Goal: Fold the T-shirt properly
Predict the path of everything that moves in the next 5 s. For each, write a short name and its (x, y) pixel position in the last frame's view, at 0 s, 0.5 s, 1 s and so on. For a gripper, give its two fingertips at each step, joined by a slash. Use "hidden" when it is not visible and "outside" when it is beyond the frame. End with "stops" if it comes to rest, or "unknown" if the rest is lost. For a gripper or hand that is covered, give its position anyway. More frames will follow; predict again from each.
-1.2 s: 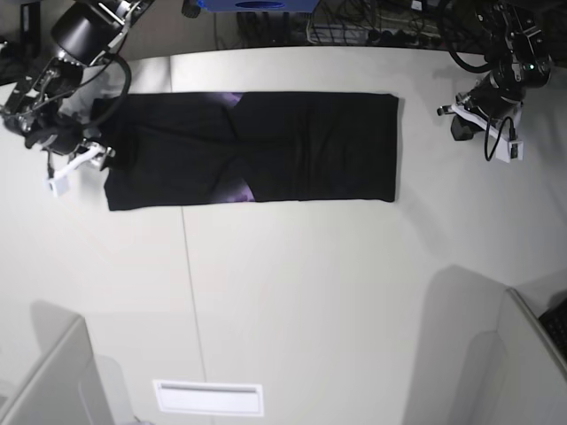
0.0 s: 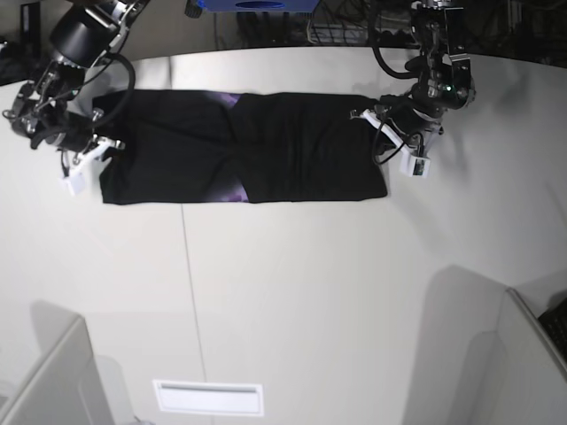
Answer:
black T-shirt with sun print: (245, 147) (239, 158) (269, 156) (285, 155) (287, 155) (287, 155) (287, 155) (289, 154) (306, 150) (330, 146) (330, 146)
robot's left gripper: (368, 147)/(368, 147) (330, 156)/(329, 156) (344, 152)/(344, 152) (343, 154)/(343, 154) (347, 155)/(347, 154) (401, 146)/(401, 146) (457, 121)/(457, 121) (459, 121)/(459, 121) (482, 119)/(482, 119) (476, 120)/(475, 120) (442, 134)/(412, 127)
robot's right gripper: (129, 157)/(127, 156) (160, 183)/(157, 183) (243, 174)/(240, 174) (290, 175)/(287, 175) (294, 180)/(291, 179) (292, 186)/(289, 186) (292, 186)/(289, 186) (329, 185)/(303, 185) (413, 153)/(387, 162) (401, 159)/(377, 166) (250, 218)/(250, 218)

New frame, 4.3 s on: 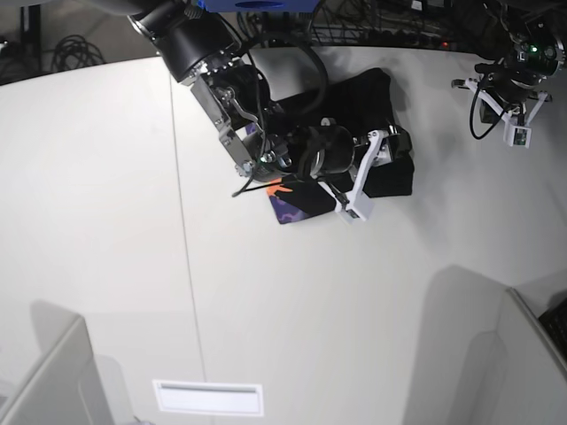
black T-shirt with sun print: (330, 146) (330, 146) (329, 146) (315, 144) (300, 139) (289, 128) (288, 129) (288, 130) (289, 136) stops
robot's left gripper: (482, 120)/(482, 120) (442, 130)/(436, 129) (406, 134)/(377, 129) (374, 143)/(370, 144) (347, 161)/(344, 156) (300, 177)/(301, 172) (296, 173)/(297, 167) (295, 184)/(297, 172) (299, 234)/(302, 205) (331, 227)/(331, 227) (432, 116)/(432, 116)
robot's right gripper: (406, 154)/(378, 161) (294, 213)/(294, 213) (242, 202)/(242, 202) (219, 198)/(218, 198) (127, 176)/(126, 176) (121, 137)/(121, 137) (125, 135)/(125, 135) (125, 136)/(125, 136) (126, 136)/(125, 136) (102, 127)/(102, 127) (39, 57)/(38, 57)

